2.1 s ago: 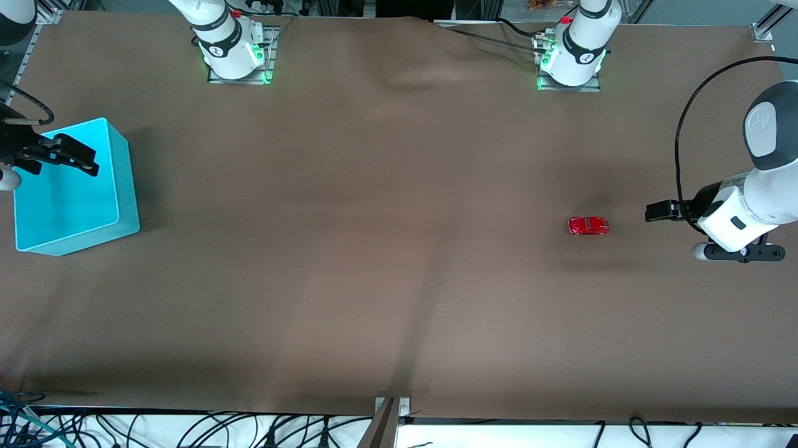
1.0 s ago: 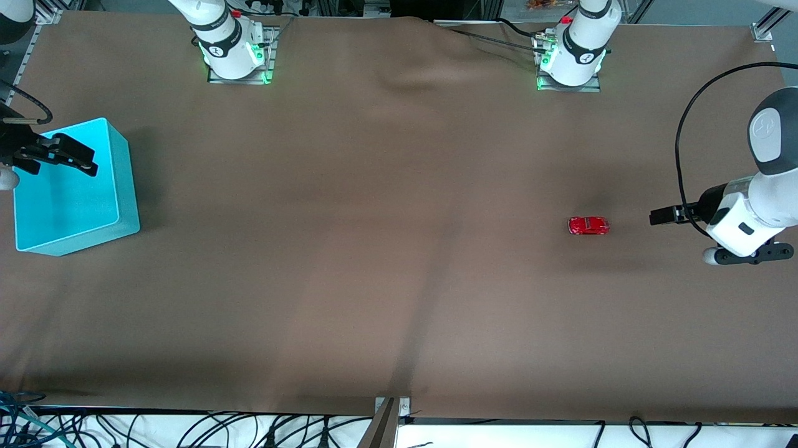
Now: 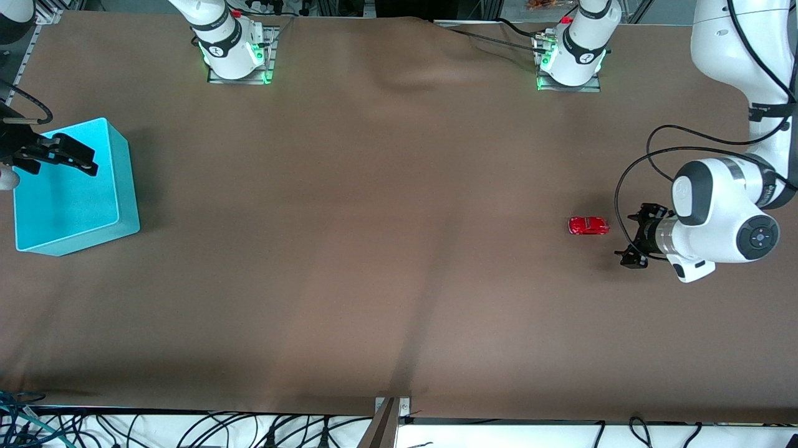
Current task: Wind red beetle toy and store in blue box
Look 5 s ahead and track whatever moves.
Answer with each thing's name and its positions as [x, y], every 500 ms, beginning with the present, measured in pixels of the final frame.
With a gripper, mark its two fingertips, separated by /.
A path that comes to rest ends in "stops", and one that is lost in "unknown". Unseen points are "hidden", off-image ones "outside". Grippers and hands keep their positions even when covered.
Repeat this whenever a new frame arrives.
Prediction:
red beetle toy car: [589, 225] [589, 225] [589, 225] [589, 225] [588, 225] [560, 224] [538, 220] [547, 219] [572, 220] [588, 221] [595, 221]
robot's left gripper: [617, 252]/[629, 219] [603, 247]/[607, 214] [592, 243]/[594, 212] [591, 240]/[592, 215] [589, 234]/[590, 218] [565, 234]/[565, 218] [534, 226]/[534, 211] [549, 226]/[548, 211] [574, 228]/[574, 213] [597, 229]/[598, 214] [597, 229]/[598, 214]

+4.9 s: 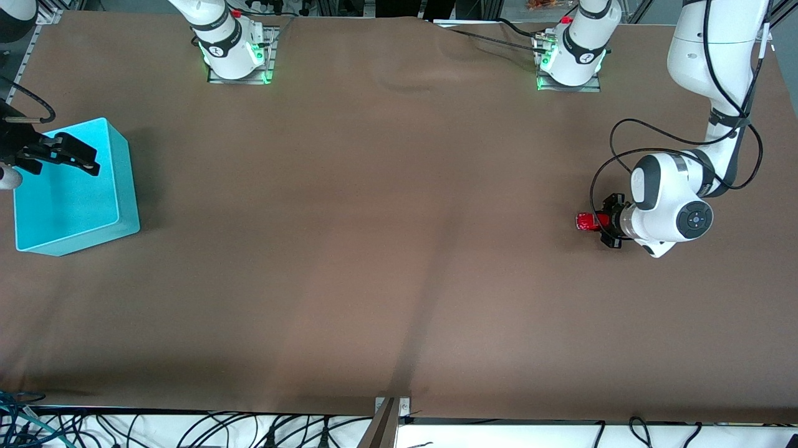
red beetle toy car: [595, 221] [595, 221] [531, 217] [374, 204] [226, 193] [170, 190] [158, 189] stops
robot's left gripper: [597, 229]/[598, 214] [598, 237]/[599, 215] [601, 247]/[603, 215] [603, 249]/[605, 216] [615, 259]/[623, 224] [629, 251]/[650, 218] [641, 234]/[672, 210] [668, 213]/[708, 197] [674, 196]/[719, 186] [673, 188]/[720, 187] [682, 181]/[730, 183]

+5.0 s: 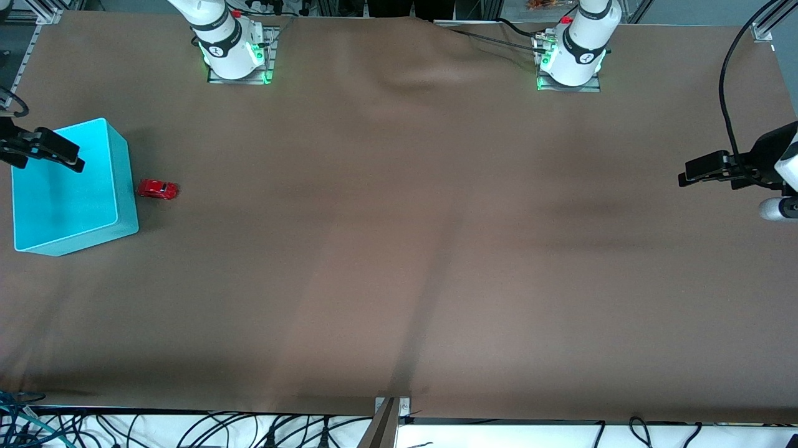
robot's right gripper: [27, 163]/[79, 167] [13, 153]/[61, 161] [28, 161]/[68, 175] [58, 170]/[90, 189] [91, 175]/[117, 198] [113, 178]/[134, 203] [121, 180]/[137, 206] [132, 182]/[144, 209] [139, 178]/[148, 206] [144, 173]/[151, 200] [142, 173]/[148, 200]

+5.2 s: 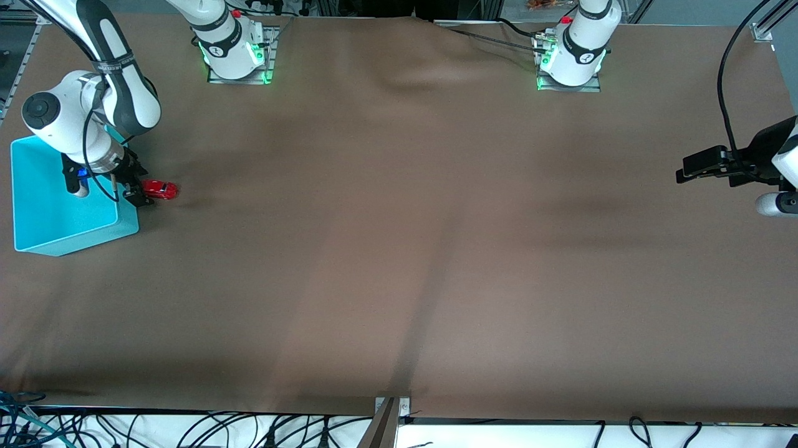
red beetle toy car: [158, 189] [158, 189] [158, 189] [161, 191] [162, 192] [161, 192] [158, 190] [151, 182] [146, 176] [134, 172] [118, 165]
robot's right gripper: [143, 175]/[149, 202] [145, 177]/[151, 204] [148, 177]/[155, 204] [151, 185]/[155, 200] [151, 186]/[155, 199] [150, 188]/[153, 200] [147, 185]/[151, 197] [137, 176]/[143, 189] [133, 170]/[141, 182] [120, 168]/[133, 177] [104, 162]/[120, 168]

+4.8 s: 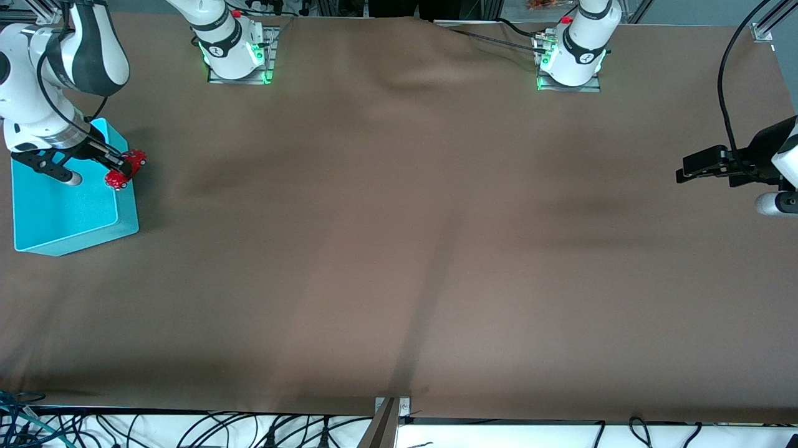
red beetle toy car: [126, 169] [105, 158] [83, 151] [69, 146] [64, 152] [67, 166] [68, 175] [79, 178] stops
robot's right gripper: [112, 166]/[126, 173] [90, 157]/[107, 162] [69, 150]/[86, 153] [55, 146]/[73, 147] [52, 154]/[71, 154] [55, 167]/[73, 166] [56, 176]/[74, 175] [66, 180]/[84, 179] [68, 180]/[85, 178] [62, 180]/[89, 177] [42, 180]/[80, 177]

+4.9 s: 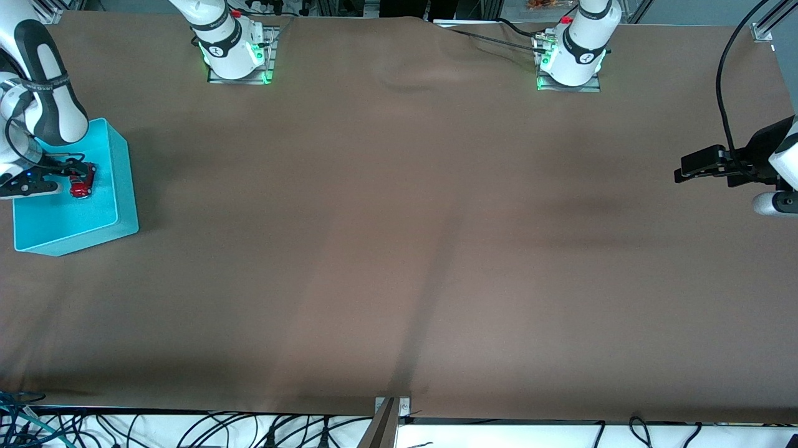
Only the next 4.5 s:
robot's right gripper: [45, 181]/[82, 177] [36, 175]/[76, 174] [36, 166]/[76, 166] [20, 143]/[63, 144] [9, 121]/[51, 124] [14, 112]/[59, 119] [43, 131]/[87, 140] [71, 152]/[116, 161] [81, 159]/[126, 167] [82, 160]/[128, 163]

